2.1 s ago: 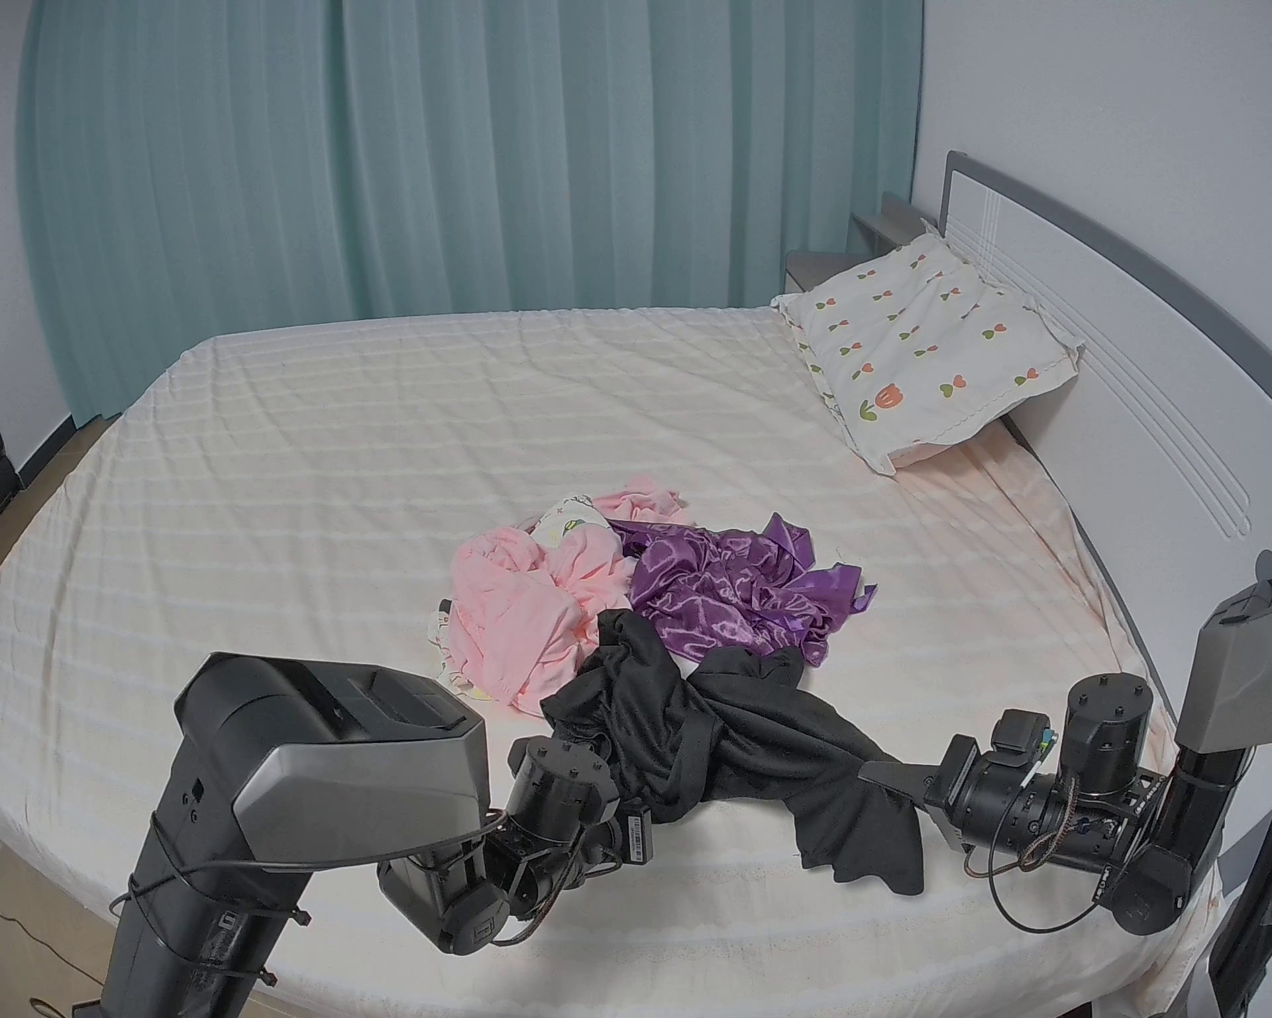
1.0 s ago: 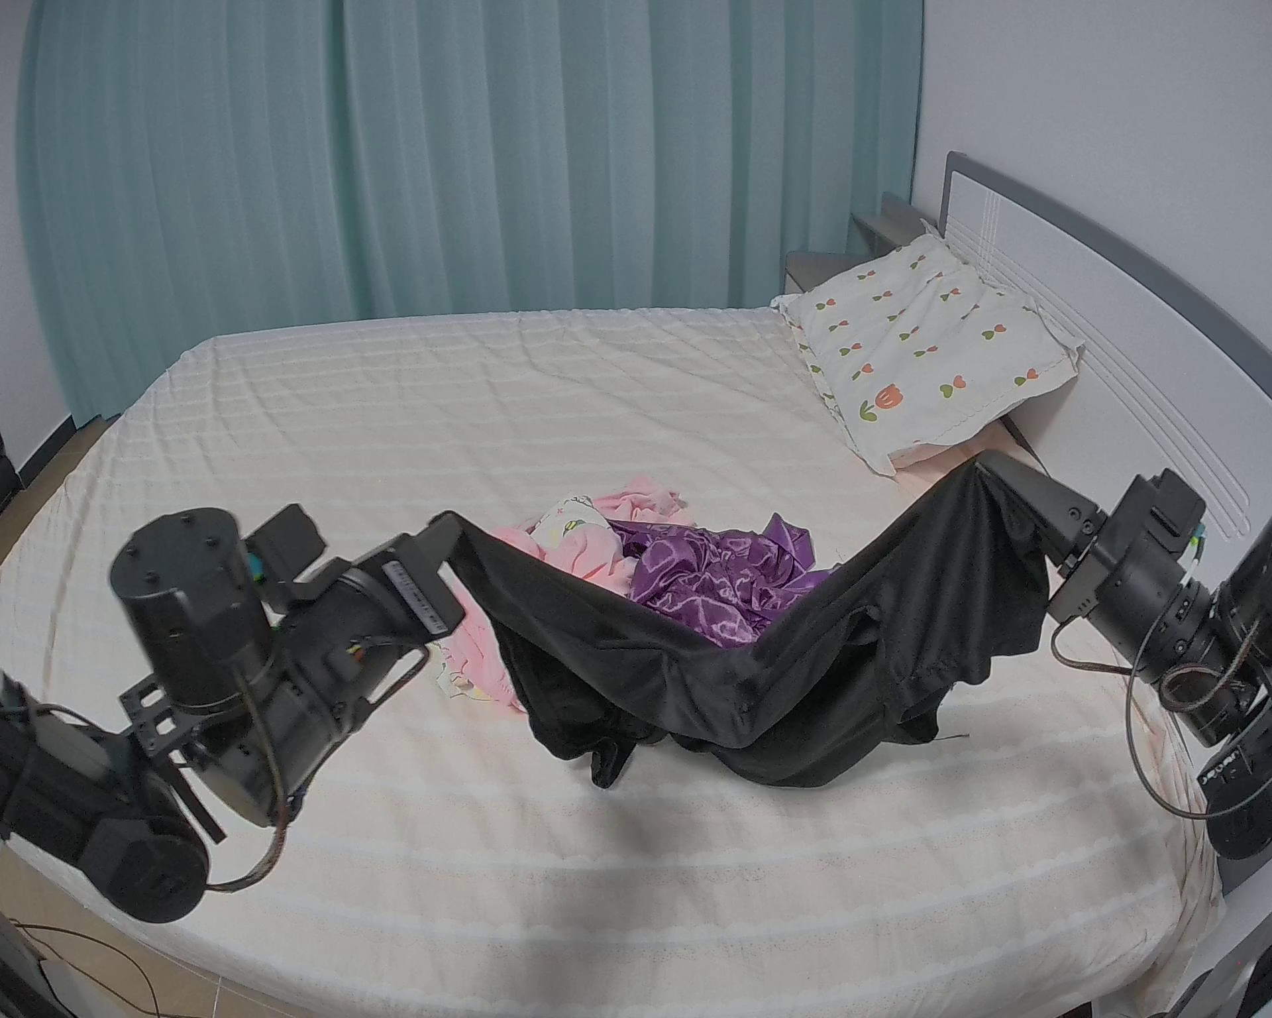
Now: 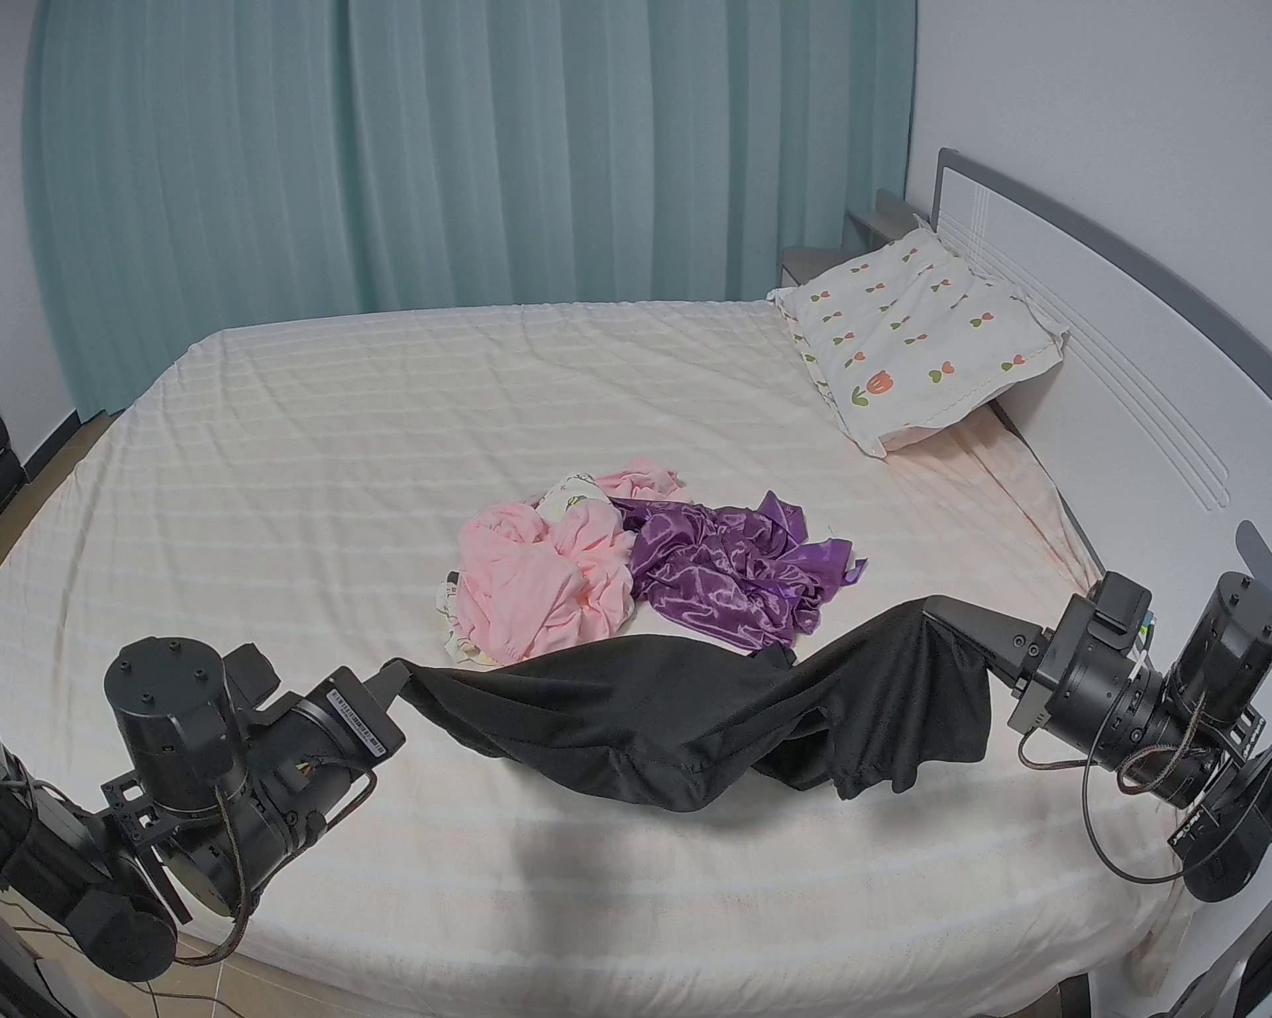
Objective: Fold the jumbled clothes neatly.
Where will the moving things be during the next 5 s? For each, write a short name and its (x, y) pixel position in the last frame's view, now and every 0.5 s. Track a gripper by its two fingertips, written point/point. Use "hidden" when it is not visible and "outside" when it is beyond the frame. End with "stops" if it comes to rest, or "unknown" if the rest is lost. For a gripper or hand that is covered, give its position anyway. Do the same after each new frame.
black T-shirt: (719, 712) (716, 712) (722, 721) (729, 734) (738, 745) (751, 752) (760, 758) (766, 762) (770, 766) (774, 770) (784, 733)
robot's left gripper: (399, 678)/(404, 675) (399, 702)/(404, 699) (385, 685)/(390, 682) (378, 678)/(383, 675) (375, 677)/(379, 674) (374, 679)/(379, 676) (373, 680)/(377, 677) (368, 678)/(373, 675) (369, 694)/(373, 691) (378, 718)/(382, 716) (359, 637)/(364, 635)
robot's right gripper: (933, 601)/(933, 605) (933, 601)/(933, 604) (927, 600)/(927, 603) (931, 593)/(931, 596) (930, 595)/(930, 598) (928, 601)/(928, 604) (933, 596)/(932, 599) (928, 600)/(928, 603) (944, 608)/(943, 611) (1016, 675)/(1015, 678) (1148, 455)/(1146, 462)

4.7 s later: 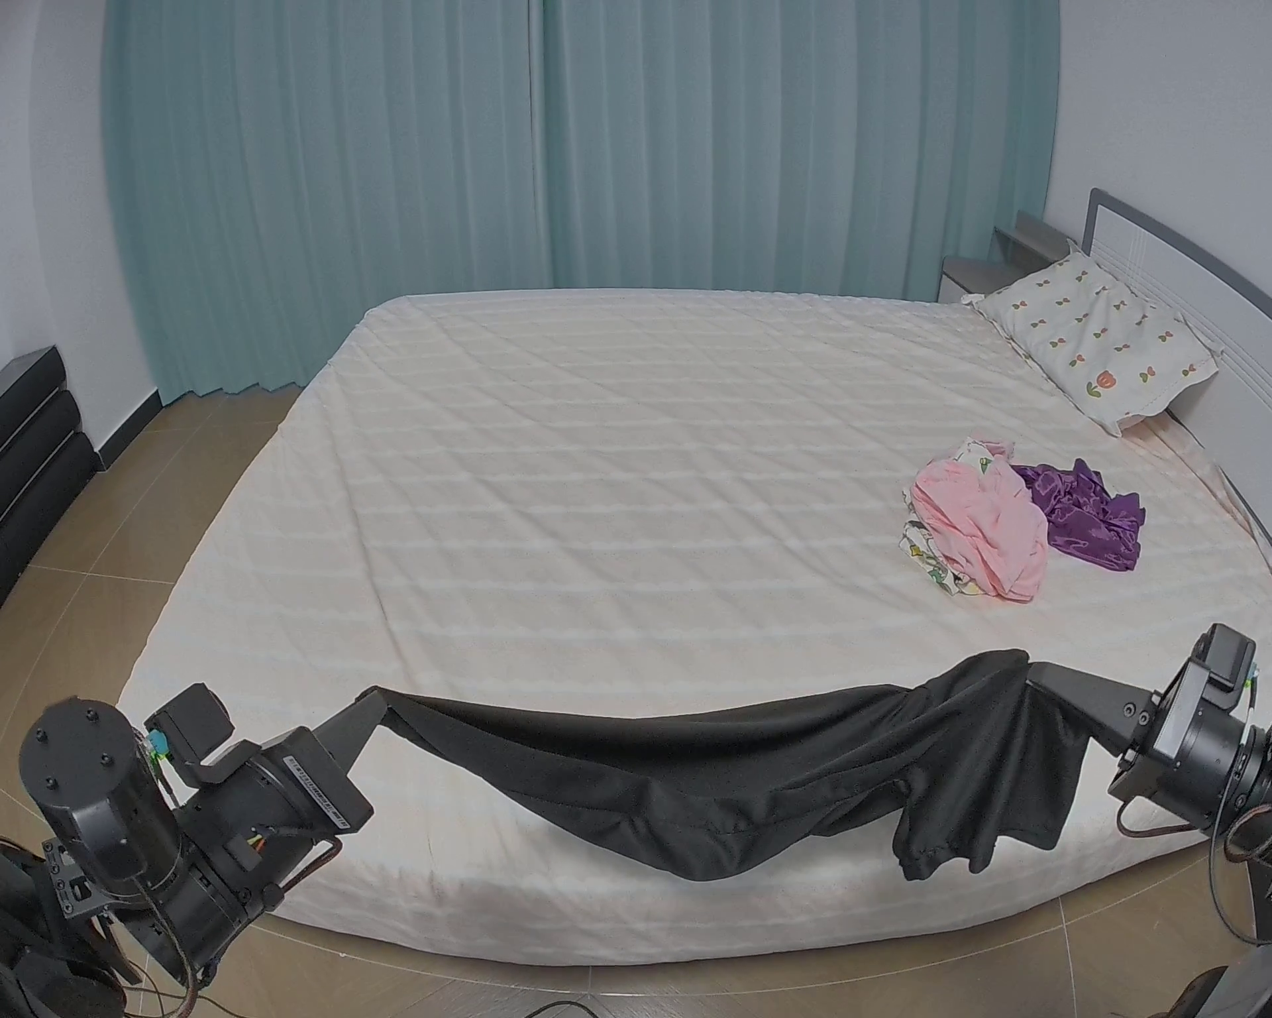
black T-shirt: (775, 771) (790, 707) (792, 677) (775, 698) (758, 719) (743, 740) (723, 767) (712, 783) stops
robot's left gripper: (373, 700)/(378, 698) (331, 564)/(336, 560) (320, 502)/(324, 498) (381, 475)/(386, 471) (437, 489)/(442, 486) (453, 516)/(461, 512) (418, 567)/(483, 517) (417, 544)/(484, 502) (426, 582)/(493, 544) (427, 589)/(472, 524) (431, 618)/(468, 540)
robot's right gripper: (1040, 664)/(1039, 668) (1201, 296)/(1199, 304) (1069, 243)/(1070, 250) (994, 289)/(996, 294) (976, 330)/(978, 335) (944, 420)/(946, 424) (909, 481)/(947, 542) (909, 530)/(949, 589) (901, 570)/(942, 629) (909, 614)/(955, 668) (918, 646)/(968, 694)

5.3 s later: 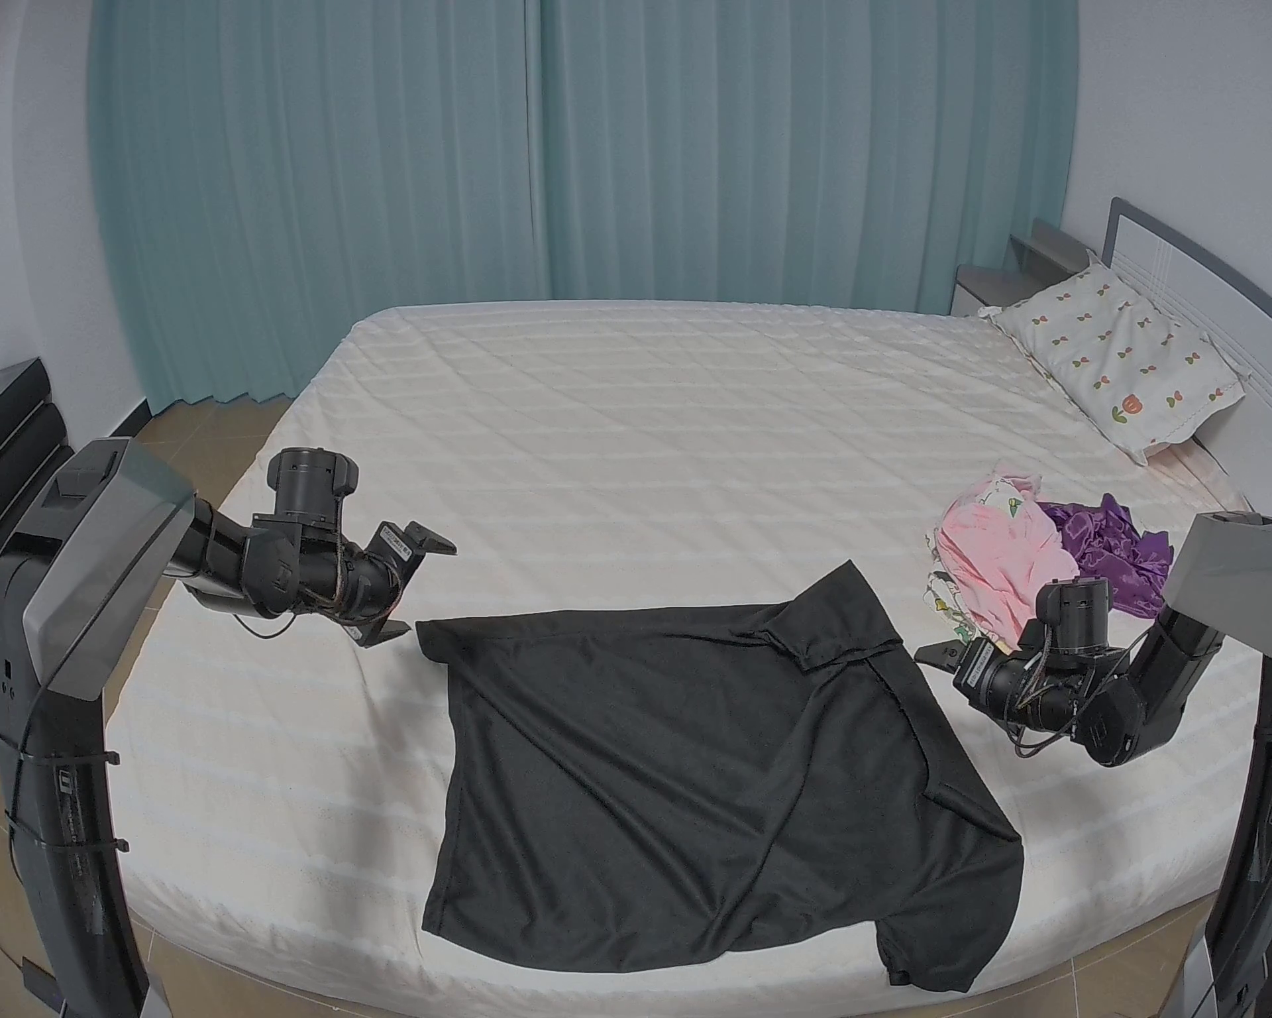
black T-shirt: (715, 787) (715, 787) (715, 787) (715, 787) (725, 778) (751, 769) (755, 771) (753, 751) (750, 719) (747, 700) (739, 704)
robot's left gripper: (409, 628)/(454, 556) (379, 679)/(425, 606) (370, 707)/(411, 630) (370, 714)/(412, 638) (371, 717)/(413, 641) (374, 719)/(415, 644) (386, 755)/(437, 689) (415, 805)/(475, 747) (436, 831)/(511, 787) (474, 806)/(501, 792) (431, 823)/(436, 821)
robot's right gripper: (919, 654)/(971, 698) (898, 666)/(961, 697) (884, 691)/(954, 703) (900, 690)/(971, 702) (950, 668)/(1013, 690) (999, 652)/(1056, 679) (1004, 639)/(1051, 677) (1028, 654)/(1068, 701) (1031, 684)/(1064, 739) (1005, 725)/(1047, 768) (979, 772)/(1031, 800)

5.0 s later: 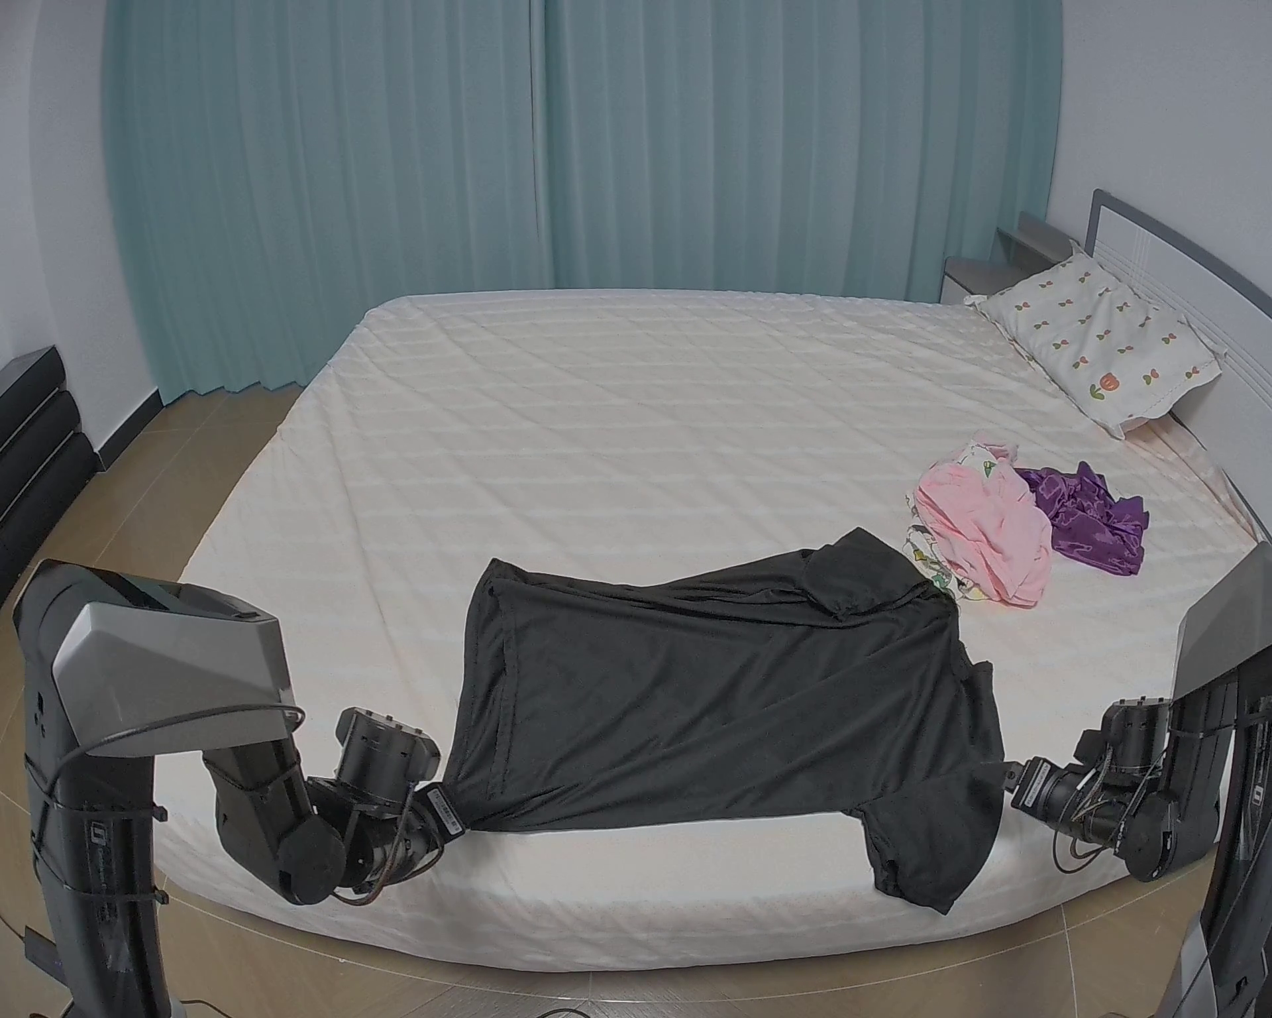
black T-shirt: (739, 704) (727, 708) (727, 708) (731, 714) (727, 725) (723, 734) (723, 738) (725, 768) (709, 808) (688, 835) (688, 837)
robot's left gripper: (431, 823)/(436, 821) (408, 835)/(412, 833) (415, 832)/(419, 829) (410, 848)/(414, 846) (406, 893)/(411, 891) (395, 887)/(455, 873) (384, 835)/(461, 798) (385, 822)/(459, 782) (389, 820)/(461, 778) (390, 819)/(462, 776) (406, 748)/(475, 701)
robot's right gripper: (979, 772)/(1031, 800) (967, 785)/(1018, 813) (980, 801)/(982, 802) (1014, 808)/(1017, 809) (1034, 818)/(1037, 818) (1006, 823)/(1051, 830) (1001, 777)/(1047, 801) (995, 773)/(1040, 798) (991, 775)/(1037, 799) stops

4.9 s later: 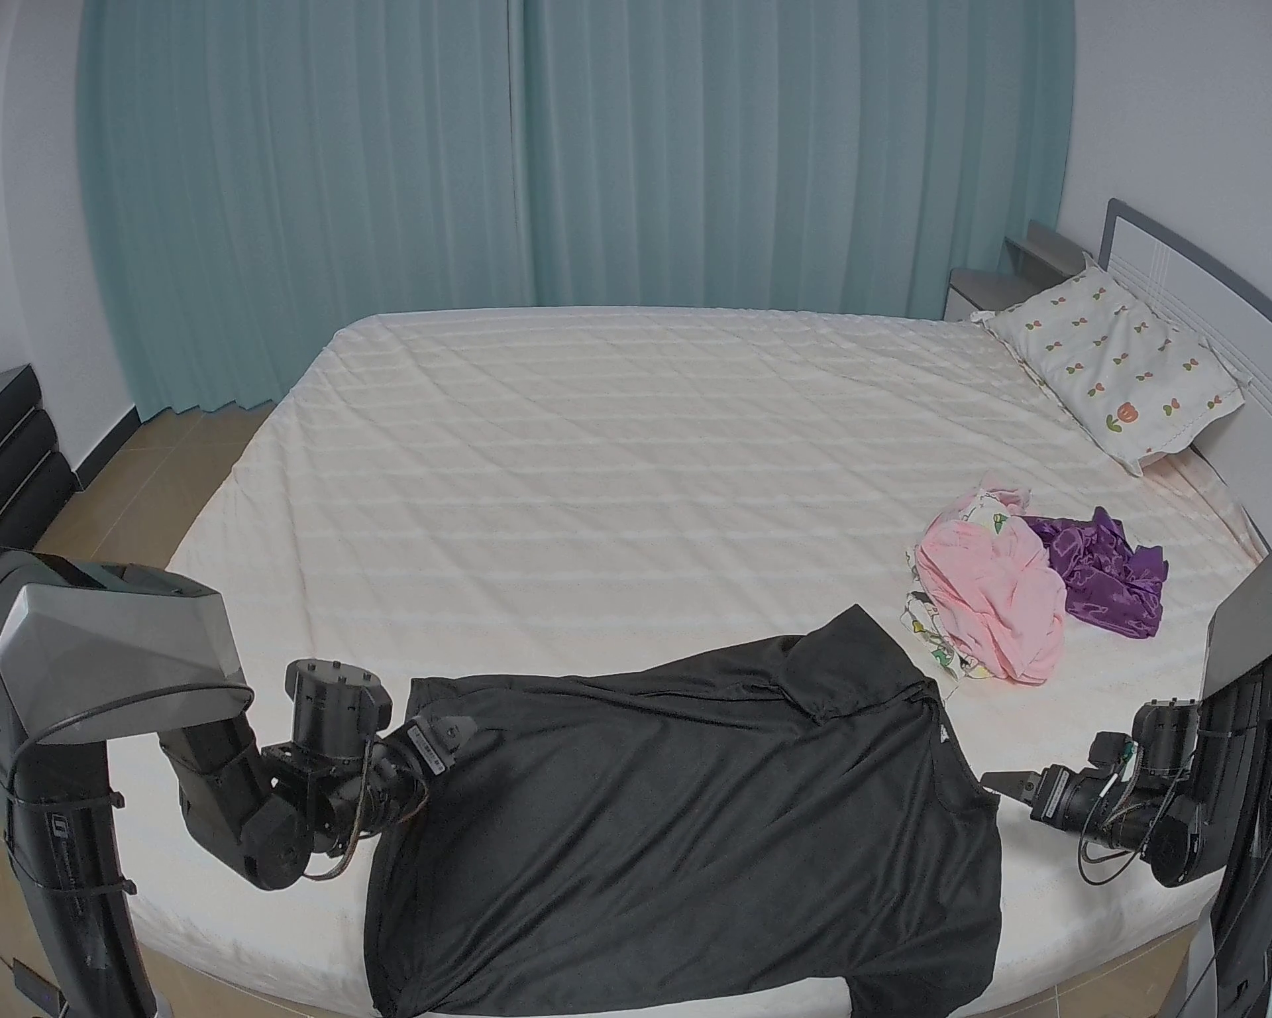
robot's left gripper: (403, 765)/(473, 718) (403, 702)/(467, 658) (428, 673)/(434, 669) (395, 623)/(397, 620) (372, 645)/(417, 595) (355, 654)/(400, 594) (367, 720)/(410, 651) (371, 748)/(415, 680) stops
robot's right gripper: (986, 778)/(1032, 802) (981, 780)/(1027, 804) (979, 782)/(1025, 806) (979, 782)/(1025, 807) (982, 743)/(1019, 785) (895, 650)/(941, 698) (800, 655)/(855, 701) (797, 674)/(857, 719) (782, 596)/(835, 647) (805, 502)/(844, 556) (794, 614)/(847, 660)

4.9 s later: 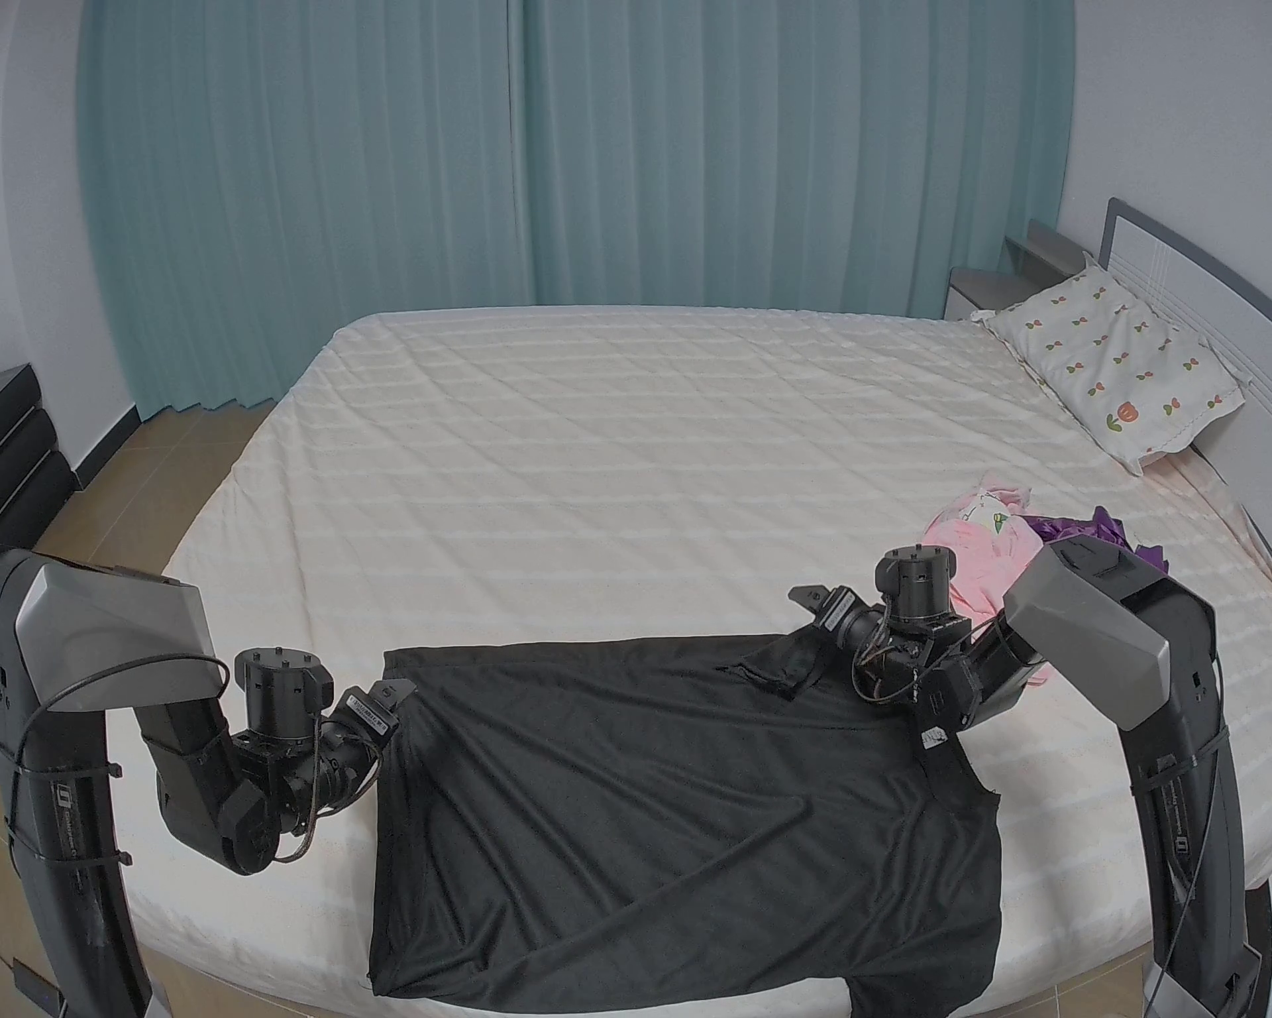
robot's left gripper: (369, 756)/(413, 688) (371, 760)/(414, 694) (370, 765)/(413, 700) (370, 766)/(413, 700) (363, 727)/(406, 661) (379, 658)/(429, 604) (401, 660)/(419, 644) (389, 627)/(392, 624) (389, 625)/(392, 622) (378, 604)/(381, 601) (386, 606)/(389, 603)
robot's right gripper: (796, 599)/(847, 646) (773, 641)/(831, 685) (751, 523)/(794, 580) (785, 528)/(833, 574) (830, 570)/(880, 613) (844, 584)/(896, 624) (837, 588)/(891, 625) (825, 606)/(882, 634) (886, 622)/(890, 623) (919, 611)/(922, 613) (919, 598)/(923, 600)

